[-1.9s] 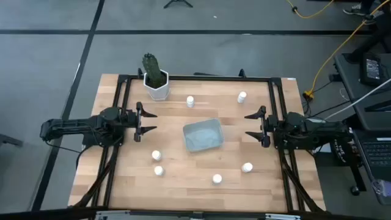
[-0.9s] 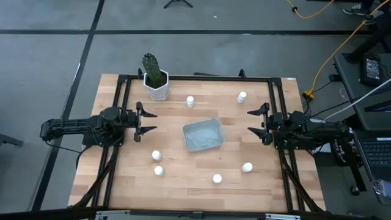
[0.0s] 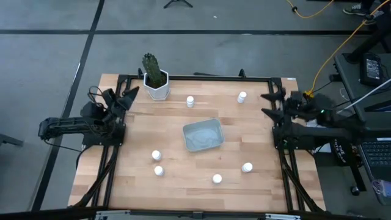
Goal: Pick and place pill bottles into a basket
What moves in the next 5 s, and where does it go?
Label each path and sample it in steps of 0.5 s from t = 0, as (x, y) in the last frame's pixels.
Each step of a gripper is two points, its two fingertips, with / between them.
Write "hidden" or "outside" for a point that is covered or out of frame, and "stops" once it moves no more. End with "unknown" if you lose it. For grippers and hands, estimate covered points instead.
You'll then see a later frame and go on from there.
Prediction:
robot's left gripper: (139, 86)/(137, 90) (165, 77)/(164, 88) (188, 105)/(187, 114) (187, 112)/(186, 120) (185, 111)/(186, 119) (184, 109)/(186, 116) stops
robot's right gripper: (261, 109)/(260, 95) (241, 89)/(243, 74) (223, 93)/(225, 80) (225, 102)/(226, 86) (223, 93)/(227, 77) (243, 85)/(252, 72) (243, 97)/(251, 87) (237, 98)/(244, 88) (240, 96)/(247, 87) (237, 99)/(244, 91) (239, 101)/(245, 93)

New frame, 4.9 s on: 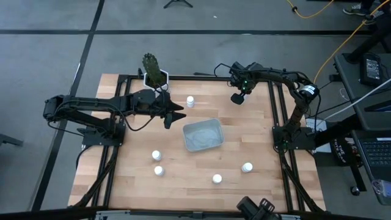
white pill bottle: (242, 97) hidden hidden hidden hidden hidden hidden hidden (210, 125) stops
robot's left gripper: (184, 108)/(186, 115) (184, 108)/(186, 115) (182, 102)/(185, 109) (178, 96)/(181, 103) (178, 99)/(179, 106) (177, 105)/(176, 114) (170, 100)/(170, 109) (170, 98)/(171, 107) (170, 98)/(171, 107) (174, 101)/(174, 109) (184, 101)/(186, 110)
robot's right gripper: (238, 101)/(245, 93) (240, 99)/(244, 95) (233, 99)/(235, 94) (218, 123)/(218, 116) (209, 134)/(210, 128) (207, 132)/(208, 126) (213, 132)/(214, 126) (211, 131)/(212, 124) (210, 130)/(214, 118) (221, 105)/(226, 91) (231, 108)/(236, 93)

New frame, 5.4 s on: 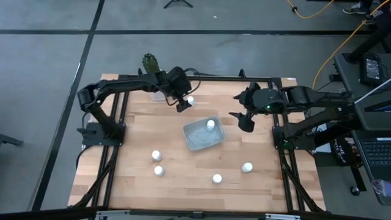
white pill bottle: (190, 101) (190, 101) (190, 101) (190, 101) (190, 101) (191, 102) (198, 108) (205, 118) (202, 124) (202, 127) (202, 128)
robot's left gripper: (188, 94)/(191, 106) (185, 92)/(189, 105) (185, 91)/(189, 103) (189, 93)/(192, 106) (190, 94)/(192, 105) (190, 98)/(192, 103) (202, 98)/(203, 104) (204, 115)/(203, 121) (200, 122)/(200, 128) (203, 123)/(203, 132) (203, 111)/(202, 124)
robot's right gripper: (230, 114)/(234, 99) (229, 114)/(233, 99) (229, 114)/(233, 99) (229, 114)/(233, 99) (229, 114)/(233, 99) (229, 114)/(233, 99) (229, 114)/(233, 99) (238, 113)/(242, 99) (240, 112)/(244, 97) stops

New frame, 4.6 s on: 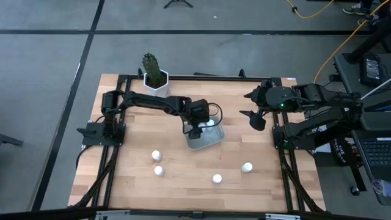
white pill bottle: (247, 167) (247, 167) (247, 167) (247, 167) hidden hidden hidden hidden hidden hidden (214, 131)
robot's left gripper: (203, 121)/(203, 132) (202, 107)/(201, 120) (195, 87)/(197, 102) (193, 86)/(194, 101) (194, 88)/(193, 103) (194, 89)/(194, 104) (183, 71)/(185, 87) (160, 55)/(169, 70) (153, 53)/(163, 67) (158, 56)/(167, 71) (158, 63)/(166, 78)
robot's right gripper: (240, 112)/(244, 97) (242, 120)/(245, 106) (244, 155)/(250, 144) (238, 169)/(249, 161) (239, 176)/(249, 167) (241, 176)/(245, 172) (224, 147)/(227, 141) (211, 132)/(213, 125) (215, 139)/(216, 133) (213, 139)/(216, 129) (214, 121)/(220, 107)

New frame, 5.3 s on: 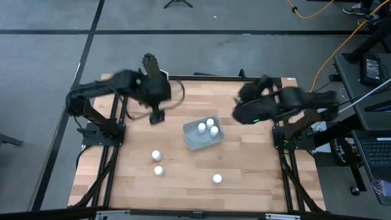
white pill bottle: (156, 155) hidden hidden hidden hidden hidden (185, 147) hidden hidden (191, 130) hidden
robot's left gripper: (161, 101)/(164, 115) (148, 136)/(152, 150) (152, 145)/(158, 157) (154, 151)/(160, 162) (160, 153)/(162, 158) (160, 154)/(163, 158) (183, 142)/(184, 147) (201, 133)/(201, 138) (196, 128)/(196, 133) (194, 123)/(194, 135) (191, 137)/(195, 149)
robot's right gripper: (234, 98)/(245, 84) (253, 99)/(263, 85) (247, 104)/(255, 89) (247, 104)/(255, 90) (246, 104)/(254, 89) (246, 104)/(254, 89) (246, 104)/(254, 89) (245, 109)/(252, 94) (245, 112)/(252, 97) (245, 112)/(252, 97) (248, 130)/(248, 114)

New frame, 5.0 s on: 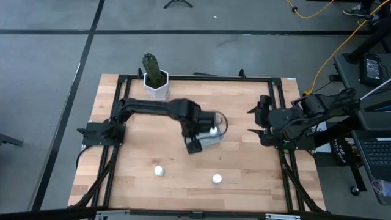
robot's left gripper: (191, 137)/(195, 149) (182, 149)/(187, 162) (160, 160)/(165, 174) (151, 161)/(158, 173) (162, 167)/(166, 179) (165, 171)/(169, 183) (166, 174)/(169, 182) (172, 170)/(174, 177) (192, 139)/(192, 146) (194, 134)/(195, 140) (194, 139)/(194, 145)
robot's right gripper: (248, 130)/(248, 114) (243, 136)/(242, 120) (235, 136)/(235, 120) (229, 135)/(231, 120) (232, 141)/(232, 126) stops

